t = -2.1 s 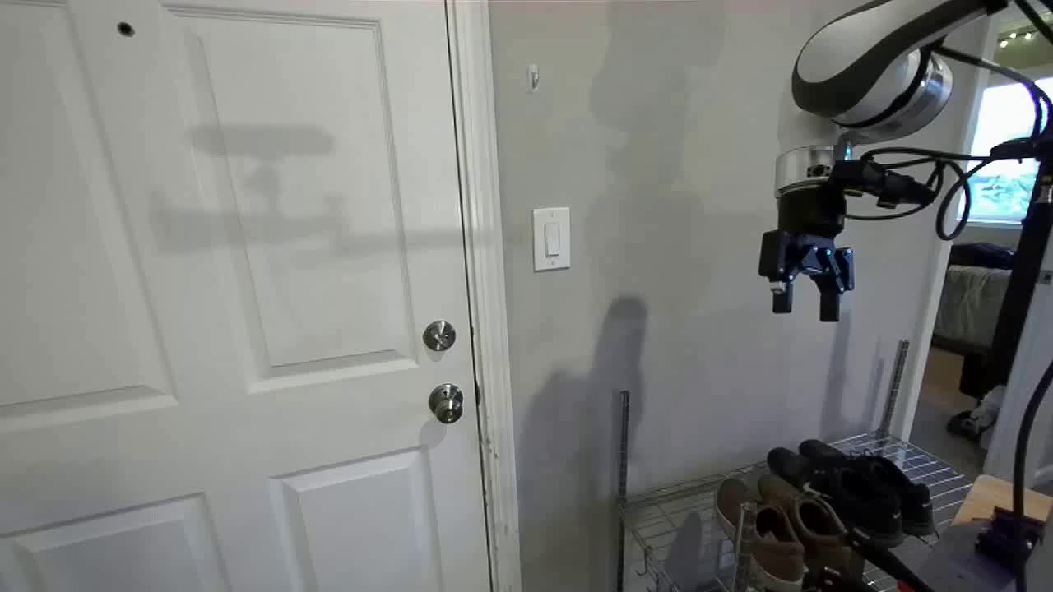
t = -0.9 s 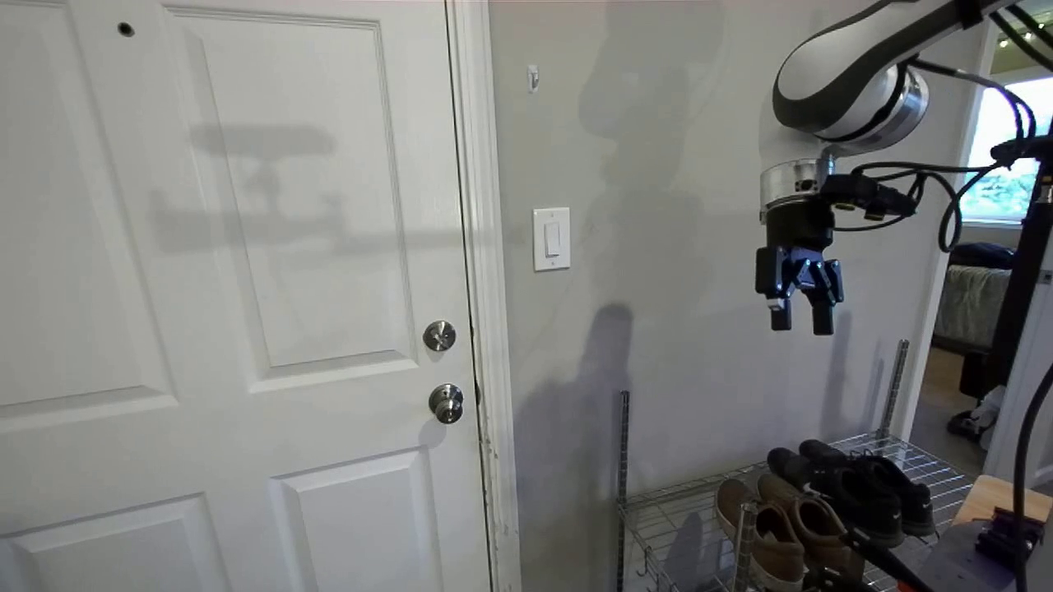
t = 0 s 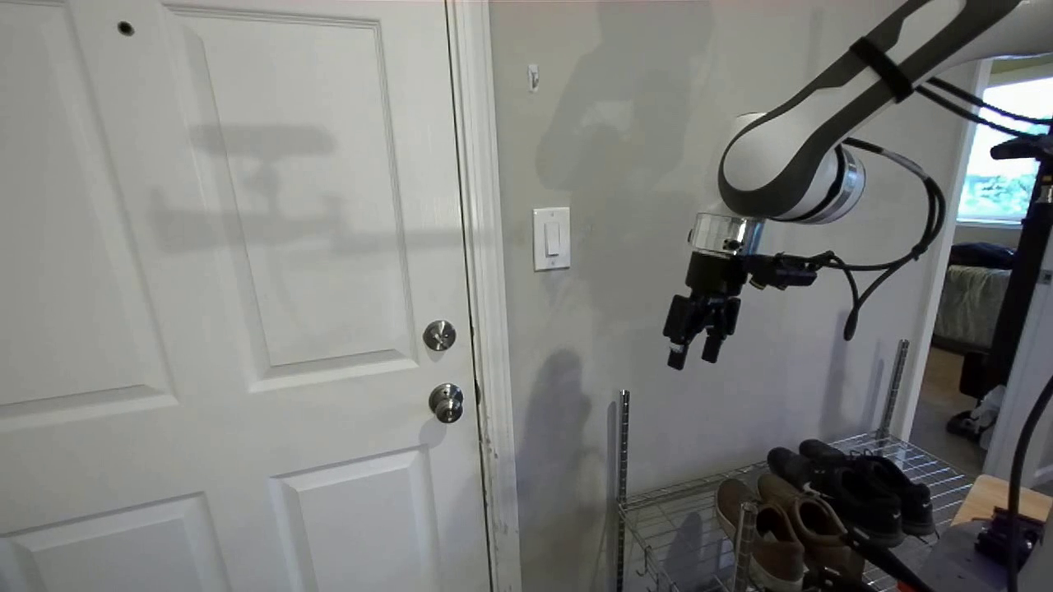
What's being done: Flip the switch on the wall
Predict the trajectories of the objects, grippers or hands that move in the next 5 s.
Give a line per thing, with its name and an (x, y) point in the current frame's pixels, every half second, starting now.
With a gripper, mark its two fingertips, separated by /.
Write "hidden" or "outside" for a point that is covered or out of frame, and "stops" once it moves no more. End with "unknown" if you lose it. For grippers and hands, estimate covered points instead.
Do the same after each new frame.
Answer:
black two-finger gripper: (675, 367)/(709, 360) (645, 348)/(681, 345) (620, 331)/(658, 331) (594, 313)/(634, 316) (573, 292)/(614, 299) (573, 252)/(613, 263) (572, 225)/(612, 240) (571, 236)/(609, 250) (561, 242)/(598, 254) (546, 244)/(583, 255) (540, 245)/(576, 255)

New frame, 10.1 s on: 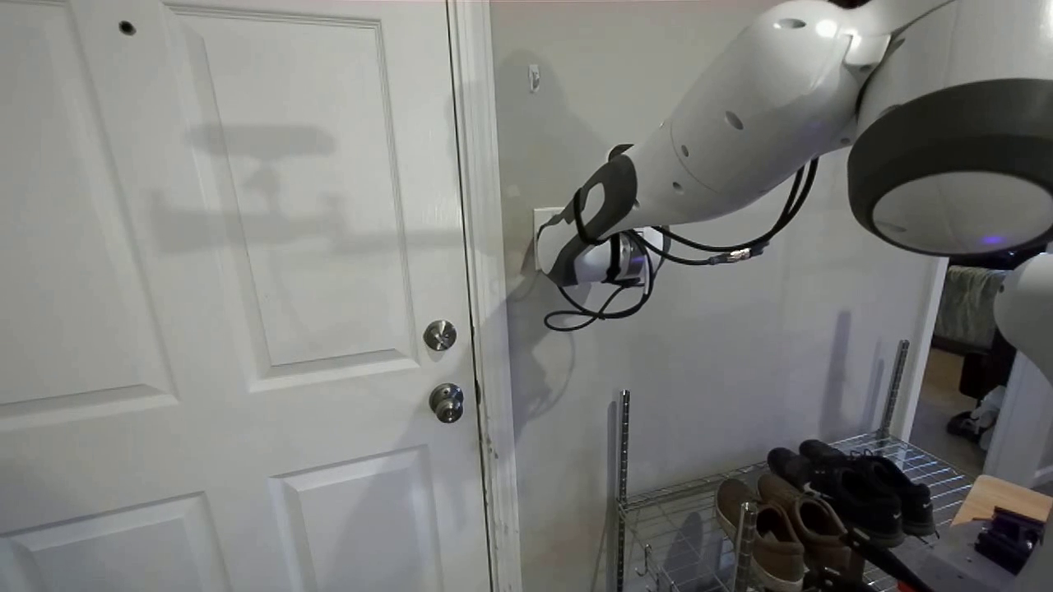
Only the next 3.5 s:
black two-finger gripper: (546, 245)/(577, 253) (561, 245)/(592, 253) (573, 245)/(605, 253) (566, 247)/(598, 255) (559, 249)/(590, 256) (553, 250)/(584, 256) (551, 249)/(582, 255) (566, 247)/(597, 253)

